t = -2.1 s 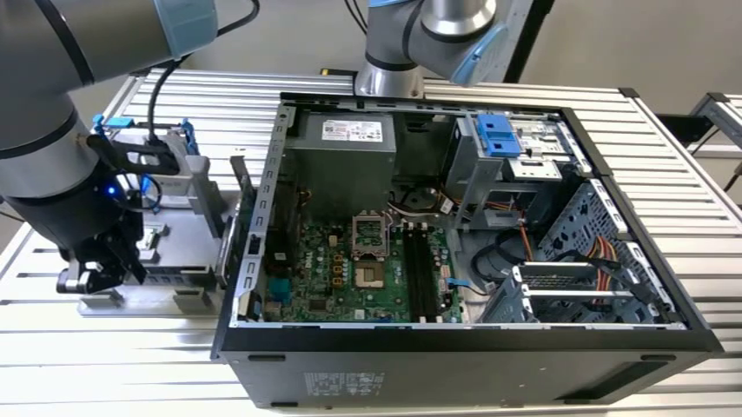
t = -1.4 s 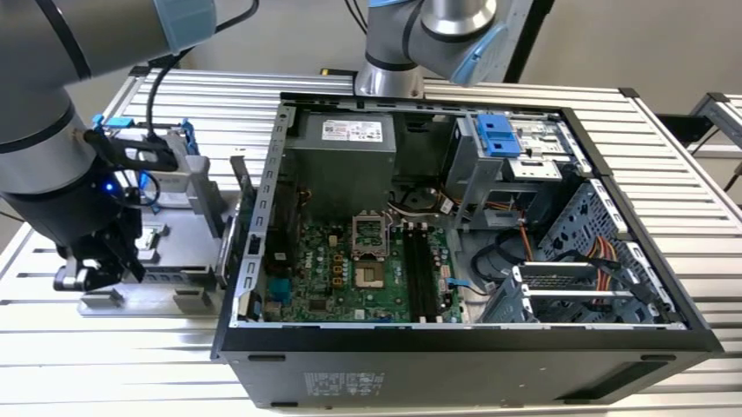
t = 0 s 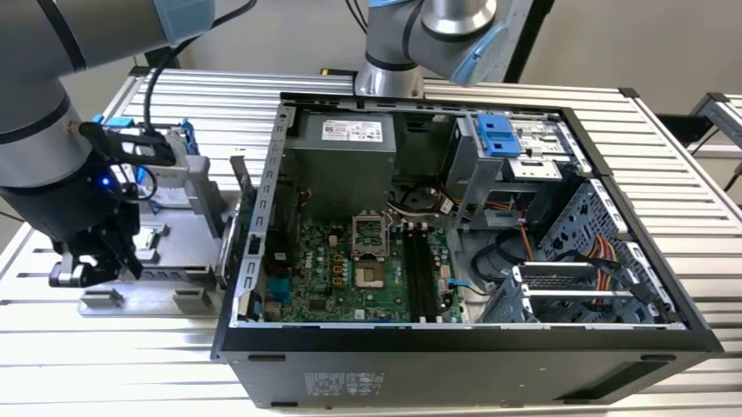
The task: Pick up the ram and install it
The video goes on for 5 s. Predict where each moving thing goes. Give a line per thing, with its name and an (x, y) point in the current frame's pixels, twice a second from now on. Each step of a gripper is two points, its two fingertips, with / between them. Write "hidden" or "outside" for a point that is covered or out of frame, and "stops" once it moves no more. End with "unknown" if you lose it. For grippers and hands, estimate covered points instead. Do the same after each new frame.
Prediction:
gripper: (131, 274)/(131, 274) (130, 273)/(130, 273) (129, 272)/(129, 272) (129, 271)/(129, 271) (128, 270)/(128, 270) (126, 267)/(126, 267) (125, 266)/(125, 266) (124, 265)/(124, 265) stops

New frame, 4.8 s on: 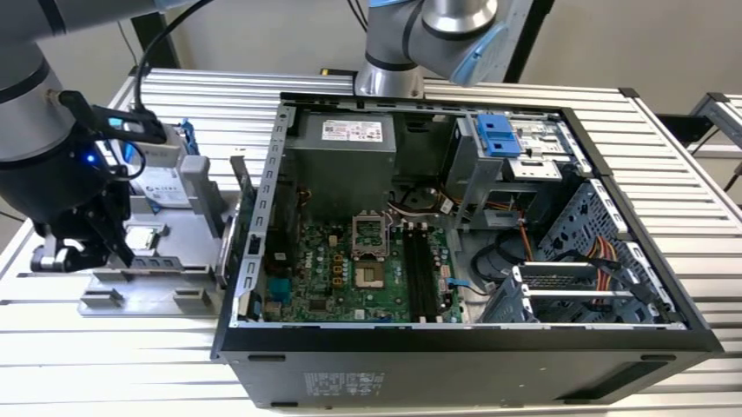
RAM stick: (121, 263) (119, 262) (118, 260) (117, 258) (115, 256) (114, 254) (114, 253) (113, 252) (111, 249) (110, 246) (109, 243)
gripper: (121, 261)/(121, 261) (120, 260)/(120, 260) (119, 258)/(119, 258) (118, 256)/(118, 256) (116, 254)/(116, 254) (115, 252)/(115, 252) (114, 251)/(114, 251) (113, 249)/(113, 249) (111, 248)/(111, 248) (110, 245)/(110, 245) (109, 242)/(109, 242)

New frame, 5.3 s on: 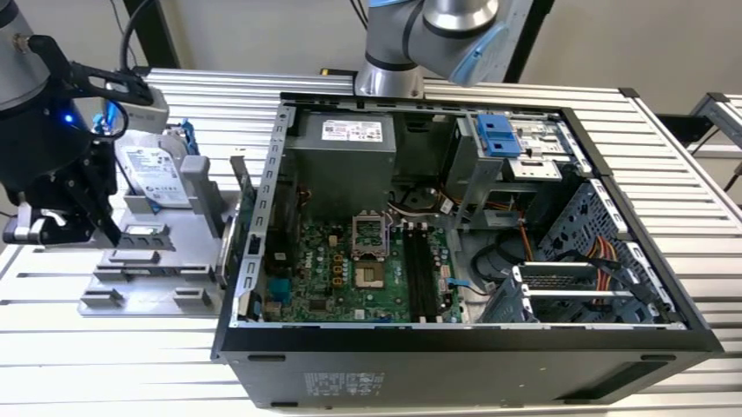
RAM stick: (108, 241) (106, 237) (103, 233) (100, 229) (98, 226) (95, 223) (92, 220) (89, 216) (87, 213) (84, 210) (82, 206)
gripper: (108, 239)/(108, 239) (107, 235)/(107, 235) (104, 231)/(104, 231) (102, 227)/(102, 227) (99, 223)/(99, 223) (97, 221)/(97, 221) (95, 218)/(95, 218) (92, 214)/(92, 214) (90, 210)/(90, 210) (87, 206)/(87, 206) (84, 203)/(84, 203)

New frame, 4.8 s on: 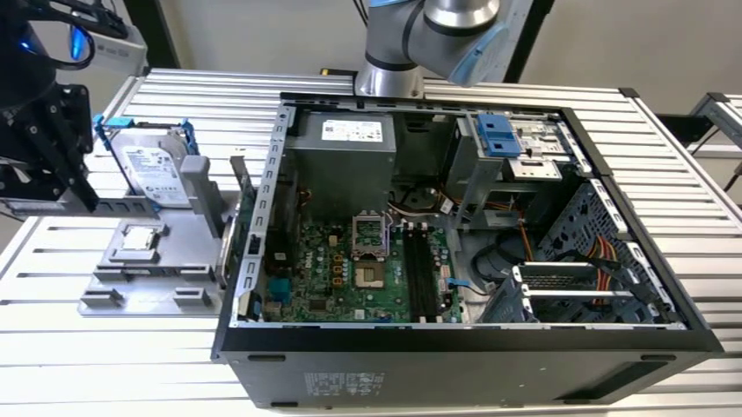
RAM stick: (82, 207) (81, 205) (79, 202) (78, 199) (77, 199) (77, 198) (77, 198) (80, 198) (87, 198) (94, 198) (102, 198)
gripper: (85, 204)/(85, 204) (83, 201)/(83, 201) (81, 199)/(81, 199) (80, 197)/(80, 197) (79, 196)/(79, 196) (78, 195)/(78, 195) (79, 195)/(79, 195) (83, 195)/(83, 195) (91, 195)/(91, 195) (99, 195)/(99, 195) (107, 195)/(107, 195)

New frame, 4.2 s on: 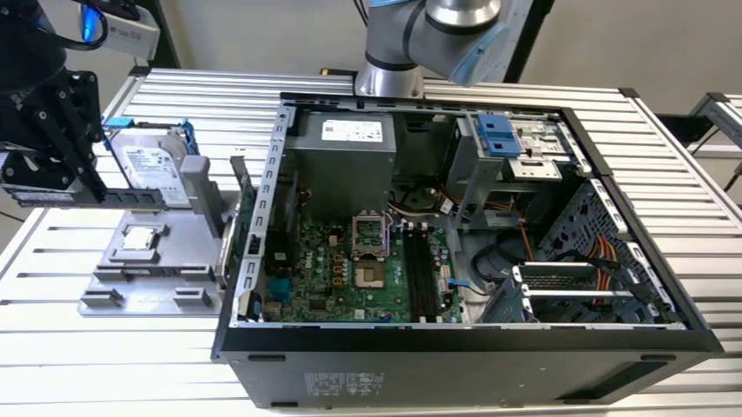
RAM stick: (89, 198) (97, 198) (105, 198) (113, 198) (122, 198) (130, 198) (139, 198) (147, 198) (156, 199) (164, 199) (172, 199)
gripper: (94, 195)/(94, 195) (102, 195)/(102, 195) (111, 195)/(111, 195) (119, 195)/(119, 195) (127, 196)/(127, 196) (135, 196)/(135, 196) (143, 196)/(143, 196) (150, 196)/(150, 196) (159, 196)/(159, 196) (168, 196)/(168, 196) (177, 196)/(177, 196)

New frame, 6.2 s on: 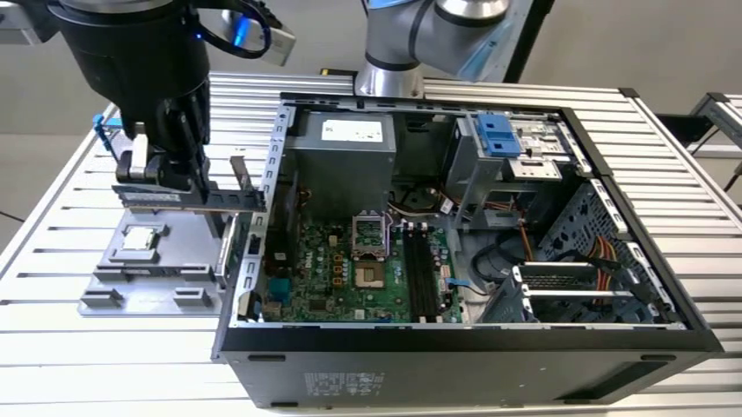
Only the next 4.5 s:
RAM stick: (191, 199) (198, 200) (207, 200) (215, 200) (223, 199) (230, 199) (239, 199) (248, 199) (256, 199) (264, 199)
gripper: (198, 196)/(198, 196) (206, 196)/(206, 196) (214, 197)/(214, 197) (223, 197)/(223, 197) (231, 197)/(231, 197) (240, 197)/(240, 197) (248, 197)/(248, 197) (256, 197)/(256, 197) (264, 197)/(264, 197) (271, 197)/(271, 197)

